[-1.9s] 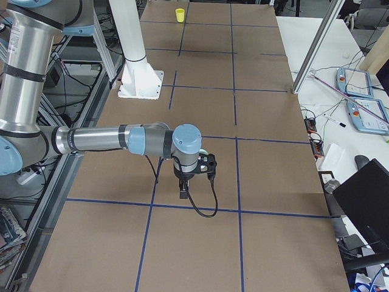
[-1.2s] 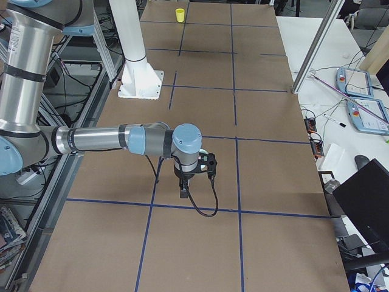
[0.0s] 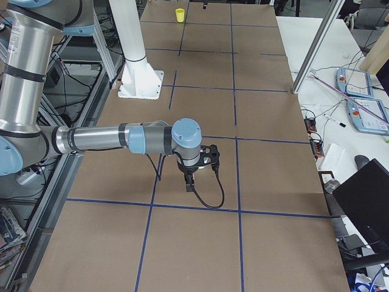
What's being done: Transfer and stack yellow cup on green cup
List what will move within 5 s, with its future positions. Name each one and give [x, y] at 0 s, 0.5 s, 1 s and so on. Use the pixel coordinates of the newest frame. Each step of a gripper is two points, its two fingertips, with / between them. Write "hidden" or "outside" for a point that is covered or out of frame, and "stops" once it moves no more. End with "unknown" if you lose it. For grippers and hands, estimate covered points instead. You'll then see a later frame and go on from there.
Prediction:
robot's left gripper: [204, 5]/[204, 12] [199, 7]/[204, 15] [193, 12]/[201, 19] [185, 14]/[195, 19] [181, 17]/[191, 18] [178, 19]/[188, 18] [175, 19]/[185, 18] [174, 18]/[183, 17] [174, 17]/[183, 16] [175, 14]/[181, 14] [182, 10]/[189, 11]
robot's right gripper: [189, 165]/[191, 186] [190, 156]/[192, 177] [190, 151]/[193, 172] [187, 152]/[190, 173] [184, 153]/[188, 174] [181, 155]/[184, 175] [180, 152]/[183, 172] [179, 151]/[183, 172] [179, 151]/[182, 172] [179, 149]/[182, 170] [179, 148]/[182, 168]

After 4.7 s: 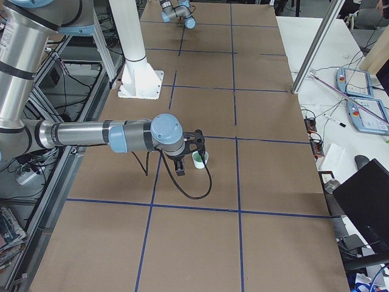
yellow cup: hidden hidden hidden [223, 11] [229, 18] [235, 25] [238, 32] [234, 38] [229, 44] [223, 50] hidden
robot's left gripper: [176, 13]/[183, 13] [189, 9]/[196, 10] [206, 8]/[213, 10] [221, 13]/[227, 18] [235, 25]/[239, 29] [242, 28]/[245, 34] [239, 35]/[240, 41] [236, 42]/[234, 47] [232, 48]/[228, 53] [226, 56]/[220, 60] [221, 61]/[214, 65]
robot's right gripper: [179, 149]/[182, 169] [180, 146]/[184, 167] [180, 144]/[185, 165] [180, 144]/[185, 165] [180, 144]/[184, 164] [179, 141]/[184, 162] [180, 140]/[185, 160] [183, 138]/[188, 157] [189, 129]/[194, 149] [200, 118]/[203, 137] [215, 94]/[216, 111]

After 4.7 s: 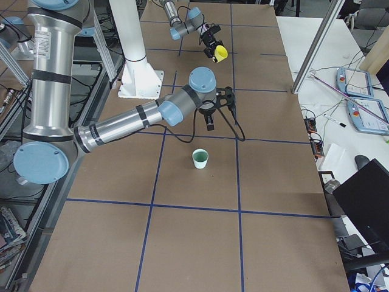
yellow cup: [220, 54] hidden hidden hidden [205, 63] [205, 64] [204, 64] [204, 64] [204, 64] [204, 64] [207, 66]
robot's left gripper: [224, 59]/[217, 63] [218, 63]/[211, 67] [214, 65]/[208, 69] [212, 65]/[206, 69] [211, 66]/[204, 71] [210, 68]/[203, 73] [210, 67]/[203, 73] [209, 67]/[202, 72] stops
robot's right gripper: [208, 107]/[211, 125] [217, 83]/[218, 100] [219, 62]/[217, 78] [215, 54]/[213, 70] [211, 53]/[208, 67] [205, 57]/[203, 71] [203, 60]/[201, 73] [203, 62]/[201, 74] [203, 65]/[201, 72] [203, 69]/[203, 70] [204, 70]/[203, 70]

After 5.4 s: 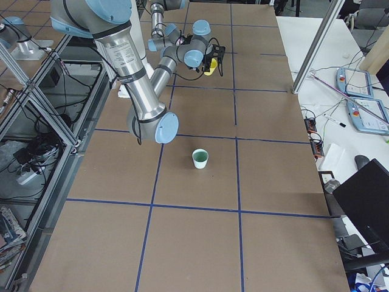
yellow cup: [210, 67] [216, 76] [218, 92] [219, 113] [218, 130] [212, 138] [206, 146] [202, 151] [202, 154] [201, 157] [200, 157]
robot's right gripper: [208, 71]/[208, 72] [215, 82]/[215, 82] [225, 98]/[225, 99] [223, 116]/[223, 116] [214, 136]/[214, 136] [203, 145]/[202, 146] [201, 152]/[201, 152] [201, 154]/[200, 155] [202, 152]/[197, 159] [204, 146]/[197, 161] [206, 149]/[200, 167]

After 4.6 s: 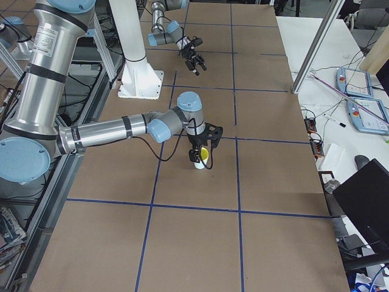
robot's left gripper: [205, 71]/[199, 75] [210, 68]/[205, 72] [218, 48]/[215, 53] [225, 23]/[220, 27] [222, 6]/[219, 10] outside/[214, 3] outside/[210, 1] outside outside stops
robot's right gripper: [205, 146]/[198, 162] [206, 150]/[201, 168] [206, 162]/[204, 181] [211, 160]/[214, 179] [212, 160]/[214, 179] [209, 159]/[211, 178] [205, 163]/[207, 182] [203, 164]/[204, 184] [200, 162]/[201, 181] [199, 161]/[200, 181] [198, 166]/[199, 186]

